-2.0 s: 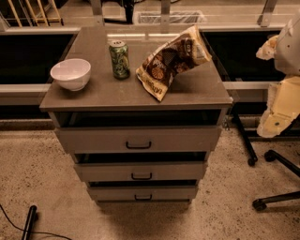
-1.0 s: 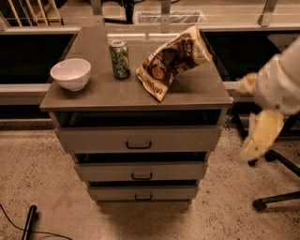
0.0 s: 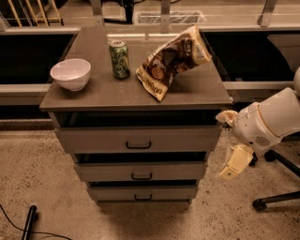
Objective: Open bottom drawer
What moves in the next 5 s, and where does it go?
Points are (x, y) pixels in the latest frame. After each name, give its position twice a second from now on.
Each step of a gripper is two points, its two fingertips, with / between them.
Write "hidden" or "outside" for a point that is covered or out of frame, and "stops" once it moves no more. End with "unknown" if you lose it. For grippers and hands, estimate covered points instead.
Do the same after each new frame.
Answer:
white gripper with yellow fingers: (217, 118)/(220, 177) (211, 143)/(209, 200) (204, 155)/(200, 210) (196, 161)/(191, 213) (188, 166)/(183, 217) (185, 171)/(180, 220) (182, 176)/(177, 223) (172, 187)/(171, 231) (171, 187)/(169, 230) (171, 188)/(168, 227) (172, 185)/(170, 223)

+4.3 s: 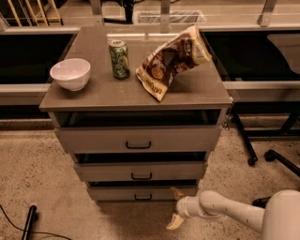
gray drawer with black handle: (142, 191) (142, 191) (142, 191) (142, 191) (142, 191) (142, 191) (142, 191) (142, 191) (142, 193) (142, 196) (142, 200)
white gripper with yellow fingers: (171, 188)/(167, 228) (172, 186)/(169, 225) (173, 183)/(172, 221) (174, 181)/(174, 219) (174, 182)/(175, 220) (175, 182)/(176, 220) (174, 182)/(175, 218) (172, 183)/(173, 216) (172, 186)/(171, 207) (172, 189)/(172, 213) (171, 192)/(173, 218)

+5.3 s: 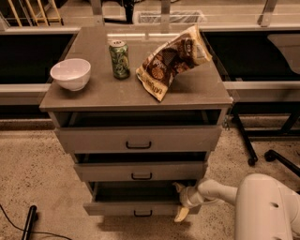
gray drawer with black handle: (142, 200) (142, 200) (142, 200) (142, 203) (142, 205) (142, 208) (142, 210) (142, 210) (142, 213) (142, 217) (142, 220)
white gripper with yellow fingers: (173, 184)/(175, 221) (174, 185)/(175, 224) (172, 197)/(172, 229) (172, 202)/(171, 232) (172, 203)/(172, 235) (171, 203)/(174, 237) (171, 202)/(177, 238) (169, 212)/(175, 238) (168, 222)/(170, 238) (168, 230)/(170, 238) (167, 236)/(172, 238)

